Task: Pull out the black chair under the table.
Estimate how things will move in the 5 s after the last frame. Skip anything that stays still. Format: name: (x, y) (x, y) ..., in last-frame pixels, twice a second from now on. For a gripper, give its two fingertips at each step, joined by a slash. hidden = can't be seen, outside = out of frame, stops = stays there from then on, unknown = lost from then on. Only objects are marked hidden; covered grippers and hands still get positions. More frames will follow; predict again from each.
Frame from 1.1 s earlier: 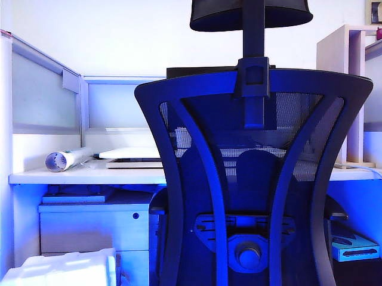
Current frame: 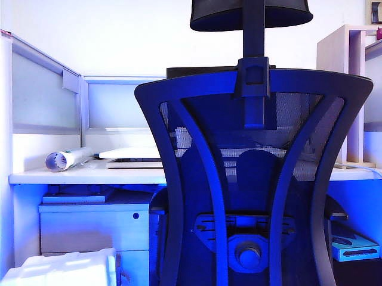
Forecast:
black mesh office chair: (250, 162) (250, 162) (250, 162) (250, 162) (250, 162) (249, 162) (246, 163) (241, 165) (253, 168) (270, 170) (259, 169)
black robot gripper: outside outside outside (269, 0)/(296, 2) (235, 17)/(266, 37) (232, 28)/(257, 42) (228, 26)/(248, 34) (215, 13)/(238, 21) outside outside outside

